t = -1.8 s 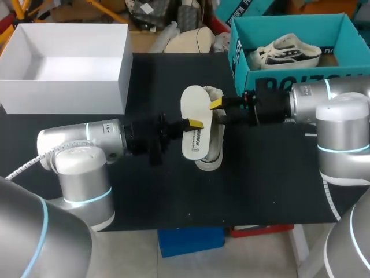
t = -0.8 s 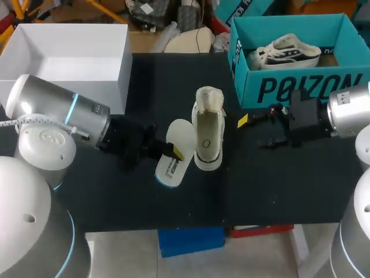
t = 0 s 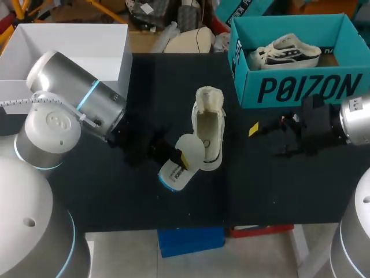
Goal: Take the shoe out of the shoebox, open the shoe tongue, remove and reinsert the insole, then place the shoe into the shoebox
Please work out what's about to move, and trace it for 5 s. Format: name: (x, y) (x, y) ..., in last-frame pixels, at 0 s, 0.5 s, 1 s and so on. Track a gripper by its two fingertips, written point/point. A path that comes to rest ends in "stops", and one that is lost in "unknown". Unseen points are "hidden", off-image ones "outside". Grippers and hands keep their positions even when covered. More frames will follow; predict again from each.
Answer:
white insole with blue underside: (182, 162) (190, 164) (199, 154) (206, 147) (206, 146) (205, 144) (205, 143) (207, 140) (208, 137) stops
robot's left gripper: (187, 168)/(186, 170) (195, 171)/(193, 173) (203, 162)/(201, 163) (211, 153)/(209, 155) (212, 147)/(210, 148) (217, 143)/(203, 153) (218, 144)/(200, 159) (203, 153)/(201, 155) (205, 149)/(203, 150) (206, 141)/(204, 142) (207, 143)/(206, 144)
robot's right gripper: (250, 134)/(267, 151) (259, 138)/(276, 155) stops

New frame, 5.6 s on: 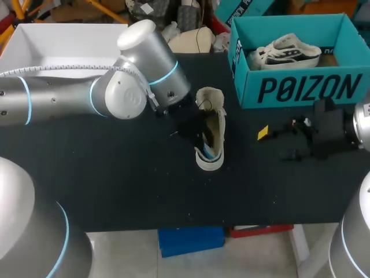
robot's left gripper: (212, 147)/(207, 149) (223, 131)/(200, 142) (208, 146)/(203, 147) (210, 155)/(210, 155) (219, 143)/(219, 143) (203, 91)/(203, 91) (194, 82)/(194, 82) (208, 83)/(208, 83) (221, 99)/(221, 99) (218, 114)/(218, 114) (226, 96)/(226, 96)

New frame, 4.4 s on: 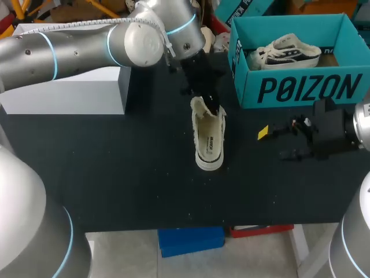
white canvas shoe: (209, 132) (209, 132) (209, 133) (209, 133) (209, 133) (209, 133) (209, 133) (209, 133) (211, 133) (216, 114) (208, 82)
white insole with blue underside: (209, 133) (209, 133) (209, 133) (209, 133) (209, 133) (209, 133) (209, 133) (209, 133) (212, 133) (216, 115) (208, 83)
robot's left gripper: (218, 111)/(218, 111) (229, 101)/(229, 101) (203, 100)/(203, 100) (206, 116)/(206, 116) (203, 112)/(200, 113) (200, 117)/(190, 120) (200, 128)/(191, 129) (199, 134)/(191, 134) (201, 135)/(200, 135) (206, 115)/(205, 115) (198, 84)/(197, 84)

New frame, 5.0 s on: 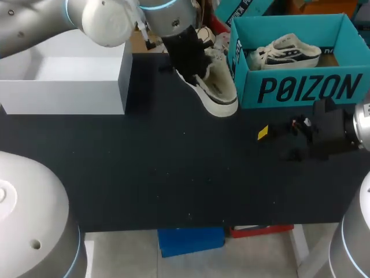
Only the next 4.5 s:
white canvas shoe: (208, 82) (155, 58) (119, 57) (95, 52) (71, 47) (67, 55) (68, 66) (68, 77) (68, 81) (68, 81)
white insole with blue underside: (208, 83) (156, 60) (120, 59) (96, 54) (73, 50) hidden hidden hidden hidden hidden
robot's left gripper: (198, 84)/(197, 84) (148, 64)/(147, 65) (116, 67)/(115, 68) (105, 66)/(104, 67) (73, 55)/(73, 56) (58, 61)/(58, 62) (65, 74)/(64, 74) (69, 83)/(69, 83) (70, 70)/(68, 79) (86, 49)/(88, 68)

